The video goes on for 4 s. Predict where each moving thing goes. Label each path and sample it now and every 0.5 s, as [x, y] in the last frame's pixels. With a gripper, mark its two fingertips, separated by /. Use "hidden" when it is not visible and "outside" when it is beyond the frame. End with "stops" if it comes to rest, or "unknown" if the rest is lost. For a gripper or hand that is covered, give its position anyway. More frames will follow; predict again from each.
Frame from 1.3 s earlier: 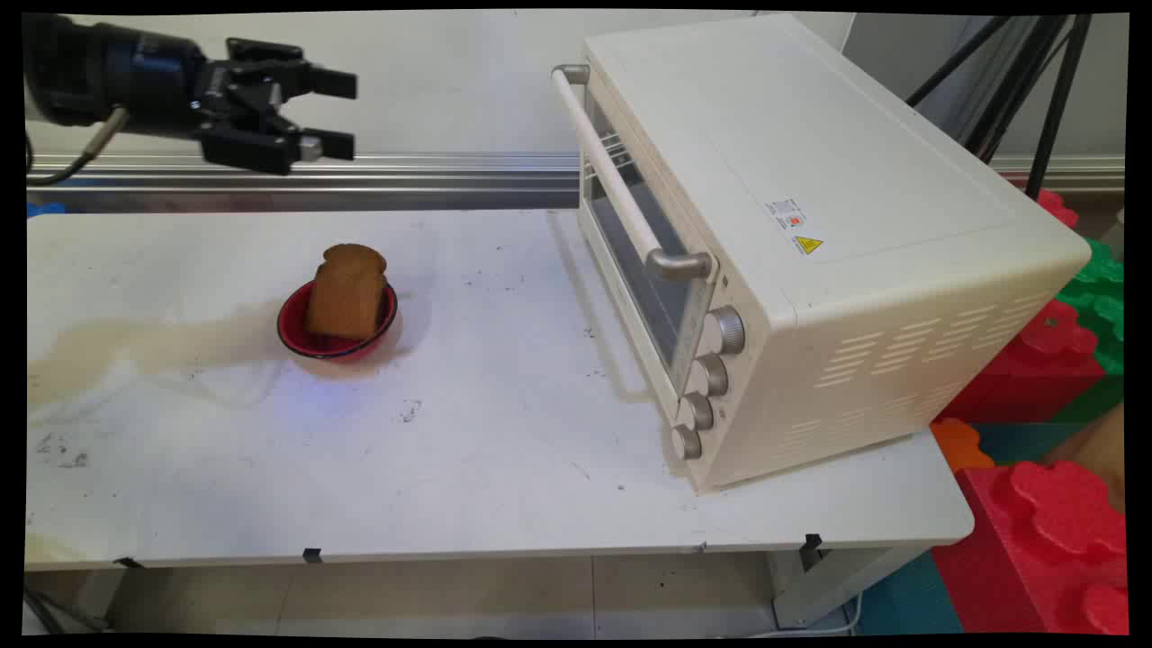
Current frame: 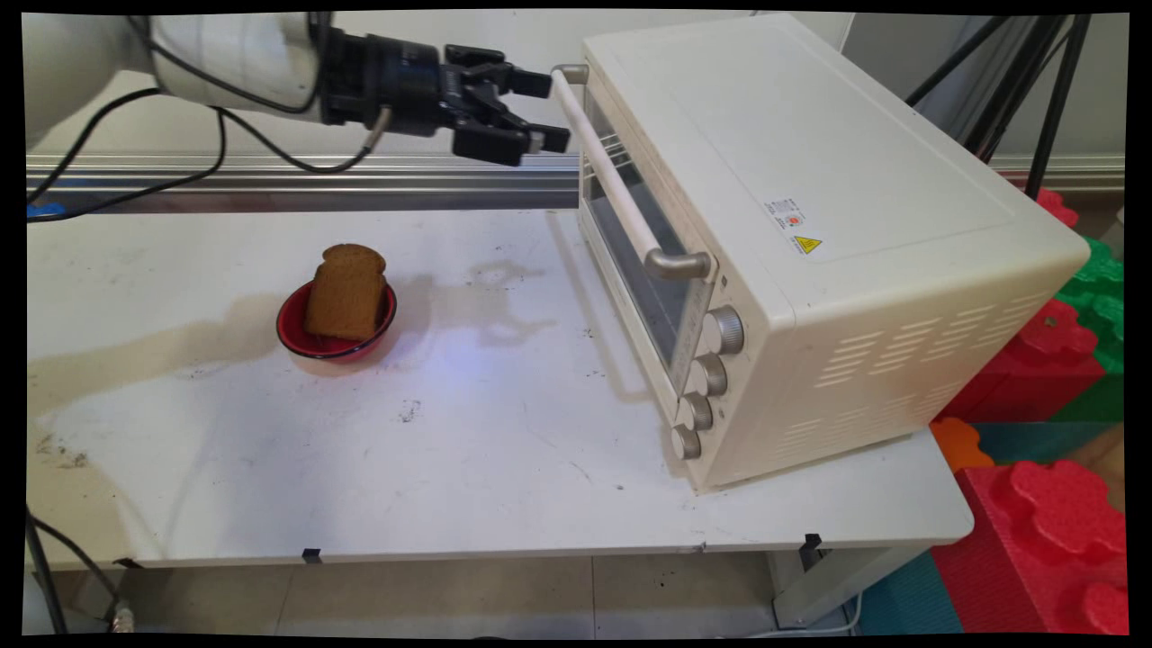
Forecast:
glass oven door with handle: [632, 236] [632, 236] [632, 236] [632, 236] [631, 237] [621, 240] [607, 246] [590, 255] [567, 267]
black robot gripper: [549, 85]/[567, 140] [583, 95]/[601, 149] [605, 116]/[617, 143] [613, 134]/[623, 140] [614, 150]/[623, 146] [600, 169]/[609, 162] [576, 187]/[584, 180] [544, 206]/[551, 200] [507, 232]/[513, 225]

